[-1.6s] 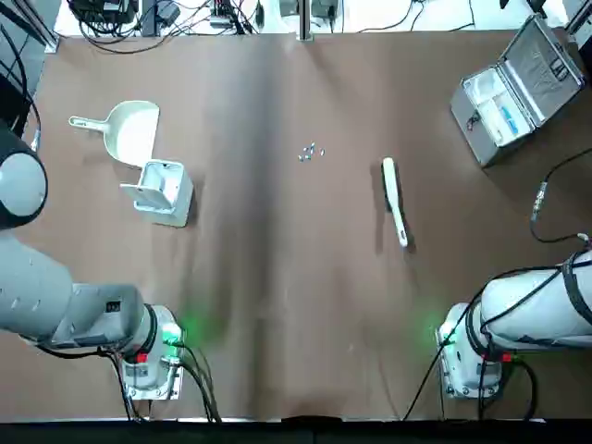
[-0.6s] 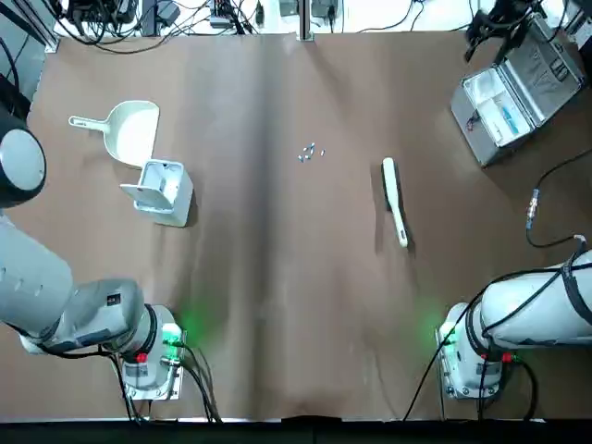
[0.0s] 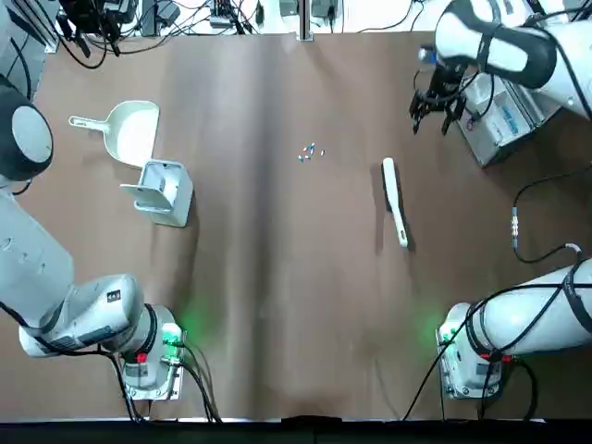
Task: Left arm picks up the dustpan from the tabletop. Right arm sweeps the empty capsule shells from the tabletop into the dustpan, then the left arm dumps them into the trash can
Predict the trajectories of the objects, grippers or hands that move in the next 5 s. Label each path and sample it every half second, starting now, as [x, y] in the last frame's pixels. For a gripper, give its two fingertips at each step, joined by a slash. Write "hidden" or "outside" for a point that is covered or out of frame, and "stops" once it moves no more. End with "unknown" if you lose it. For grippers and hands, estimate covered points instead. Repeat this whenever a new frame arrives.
left gripper: [87, 56]/[117, 54] [84, 66]/[114, 60] [81, 76]/[109, 65] [75, 92]/[94, 68] [77, 108]/[90, 83] [80, 122]/[90, 97] [82, 129]/[92, 105] [83, 136]/[93, 112] [82, 139]/[92, 119] [82, 135]/[91, 123] [83, 133]/[90, 124]
right gripper: [414, 133]/[444, 135] [404, 164]/[433, 166] [395, 194]/[422, 194] [389, 209]/[416, 205] [388, 214]/[414, 209] [387, 220]/[412, 213] [387, 221]/[411, 215] [389, 222]/[409, 216] [391, 222]/[403, 217] [391, 219]/[400, 216] [388, 210]/[397, 207]

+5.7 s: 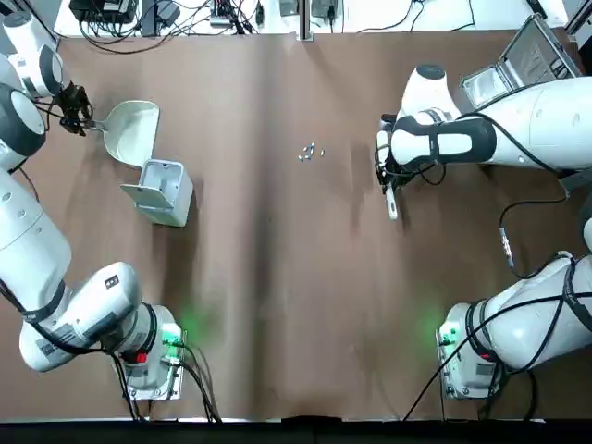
pale green dustpan: [126, 131] [125, 133] [129, 128] [153, 107] [197, 102] [230, 119] [250, 135] [260, 141] [265, 144] [271, 144] [275, 143]
white hand brush: [386, 173] [389, 149] [394, 128] [400, 118] [396, 121] [378, 129] [359, 138] [348, 149] [339, 158] [329, 163] [318, 167]
left gripper: [84, 134]/[90, 124] [85, 133]/[90, 123] [88, 123]/[93, 115] [110, 99]/[115, 91] [155, 94]/[159, 85] [188, 111]/[192, 102] [210, 126]/[213, 118] [220, 135]/[224, 126] [224, 139]/[228, 130] [232, 138]/[236, 130] [236, 138]/[239, 130]
right gripper: [384, 192]/[394, 190] [385, 168]/[396, 166] [389, 147]/[400, 145] [393, 138]/[404, 136] [390, 141]/[401, 139] [372, 149]/[383, 148] [354, 158]/[365, 156] [343, 168]/[354, 167] [334, 177]/[345, 175] [323, 181]/[333, 180] [311, 184]/[321, 184]

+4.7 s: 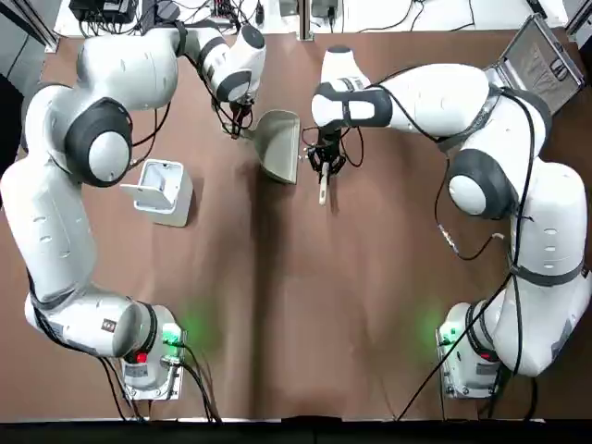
pale green dustpan: [274, 143] [276, 142] [276, 142] [276, 142] [276, 142] [276, 142] [276, 142] [275, 141] [274, 140] [269, 138] [266, 121]
white hand brush: [326, 165] [314, 168] [303, 173] [292, 177] [287, 175] [281, 172] [278, 166] [280, 152] [288, 133] [309, 101] [352, 79]
blue and white capsule shells: [307, 153] hidden hidden hidden hidden hidden hidden hidden [275, 155] [275, 153] [268, 133]
left gripper: [235, 138]/[239, 130] [236, 138]/[240, 130] [237, 138]/[240, 130] [237, 138]/[240, 130] [237, 138]/[241, 130] [237, 139]/[241, 130] [238, 139]/[241, 129] [237, 138]/[241, 129] [236, 137]/[239, 128] [232, 135]/[234, 126] [225, 123]/[228, 114]
right gripper: [319, 182]/[329, 181] [307, 185]/[317, 185] [296, 189]/[307, 189] [285, 192]/[296, 192] [280, 189]/[290, 189] [275, 186]/[285, 186] [272, 180]/[282, 180] [274, 164]/[284, 165] [282, 145]/[292, 146] [304, 114]/[314, 116] [345, 95]/[355, 96]

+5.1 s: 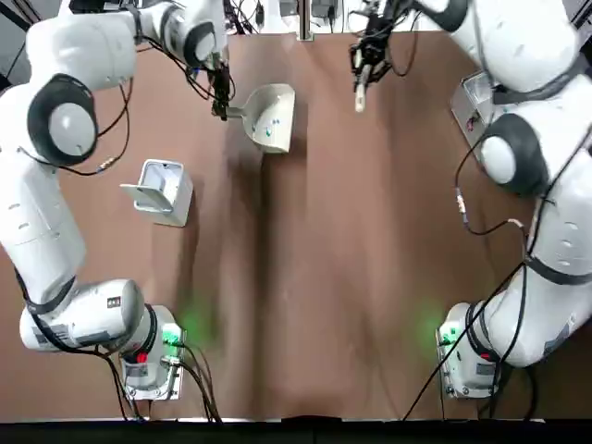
pale green dustpan: [265, 117] [248, 86] [230, 64] [204, 61] [179, 77] [165, 96] [161, 103] [154, 112] [144, 119] [144, 120] [143, 114]
white hand brush: [364, 73] [391, 99] [392, 144] [392, 183] [394, 201] [397, 200] [401, 193] stops
blue and white capsule shells: [266, 127] [242, 100] [224, 79] [197, 75] [171, 87] [158, 104] [154, 107] [147, 113] [136, 117] [135, 129] [131, 135]
left gripper: [224, 119]/[226, 110] [208, 95]/[209, 85] [191, 75]/[194, 64] [164, 68]/[168, 58] [138, 74]/[143, 65] [125, 87]/[130, 78] [120, 91]/[126, 81] [111, 96]/[117, 87] [102, 95]/[108, 87] [102, 93]/[109, 86] [99, 86]/[106, 79]
right gripper: [356, 90]/[366, 91] [389, 116]/[399, 113] [391, 161]/[402, 158] [391, 203]/[402, 199] [394, 220]/[405, 216] [396, 219]/[407, 216] [400, 214]/[411, 211] stops

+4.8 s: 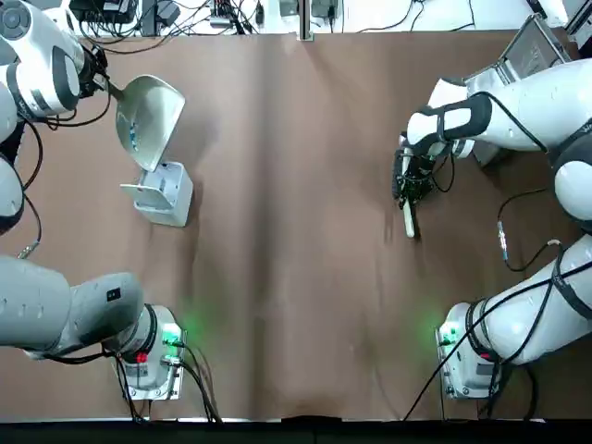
pale green dustpan: [144, 116] [141, 111] [138, 111] [137, 113] [138, 113] [141, 115] [140, 117] [136, 115] [137, 117] [139, 114] [132, 116]
blue and white capsule shells: [133, 136] [129, 132] [126, 131] [133, 149] [137, 153] [140, 156] [139, 157] [135, 155] [137, 157] [141, 156] [136, 159]
left gripper: [102, 89]/[108, 81] [96, 82]/[102, 74] [91, 80]/[97, 72] [91, 81]/[97, 74] [91, 81]/[98, 73] [95, 81]/[102, 74] [95, 80]/[102, 73] [90, 79]/[97, 71] [90, 81]/[96, 74] [89, 83]/[95, 76] [81, 89]/[88, 81]
right gripper: [401, 209]/[413, 206] [399, 211]/[410, 207] [402, 208]/[413, 204] [401, 211]/[413, 207] [400, 212]/[411, 208] [398, 214]/[409, 211] [395, 215]/[409, 212] [391, 214]/[411, 212] [388, 212]/[414, 208] [389, 209]/[415, 205] [401, 176]/[428, 172]

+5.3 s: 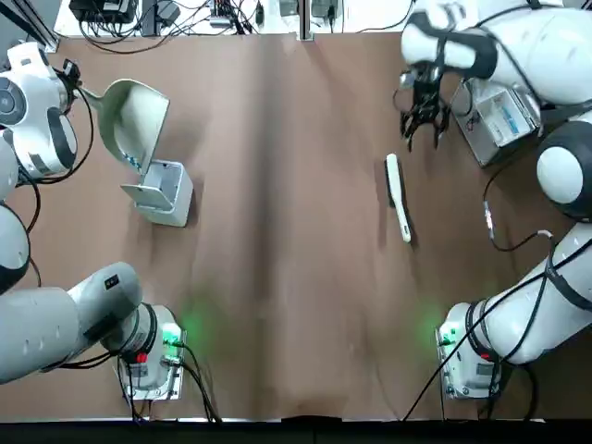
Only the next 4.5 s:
right gripper: [410, 152]/[437, 149] [438, 94]/[467, 92] [459, 51]/[489, 51] outside outside [504, 4]/[545, 16] [504, 7]/[546, 17] [503, 13]/[546, 18] stops

